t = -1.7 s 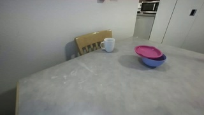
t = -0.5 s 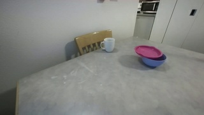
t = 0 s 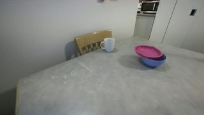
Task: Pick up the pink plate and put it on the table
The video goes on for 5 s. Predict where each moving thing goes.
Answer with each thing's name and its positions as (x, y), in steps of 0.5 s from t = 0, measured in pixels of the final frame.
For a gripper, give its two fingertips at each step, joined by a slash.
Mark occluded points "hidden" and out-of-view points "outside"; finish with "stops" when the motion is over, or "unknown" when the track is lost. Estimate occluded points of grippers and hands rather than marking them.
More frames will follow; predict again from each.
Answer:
gripper: outside (174, 2)/(167, 1) (151, 22)/(132, 21) (149, 22)/(130, 22) (152, 32)/(136, 35) (155, 46)/(141, 49) (153, 49)/(140, 52) (160, 43)/(150, 51) (149, 44)/(140, 50) (145, 50)/(137, 56) (142, 48)/(135, 55)

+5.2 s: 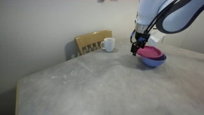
pink plate: (149, 52) (148, 52) (148, 53) (148, 54) (150, 53) (149, 48) (142, 46) (135, 49) (127, 58) (125, 65) (124, 72)
blue bowl: (153, 59) (154, 58) (158, 58) (162, 59) (168, 62) (172, 67) stops
gripper: (141, 48)/(134, 55) (142, 53)/(136, 59) (140, 56)/(138, 58) (140, 56)/(139, 56) (140, 53)/(139, 53) (138, 46)/(137, 46) (130, 43)/(129, 44) (121, 46)/(120, 47) (113, 55)/(112, 56) (110, 65)/(108, 66) (112, 74)/(107, 77)

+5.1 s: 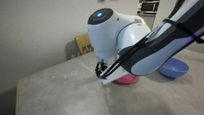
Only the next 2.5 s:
gripper: (113, 73)/(106, 77) (122, 62)/(108, 67) (132, 53)/(116, 58) (138, 43)/(122, 47) (140, 43)/(123, 46) (140, 43)/(123, 46)

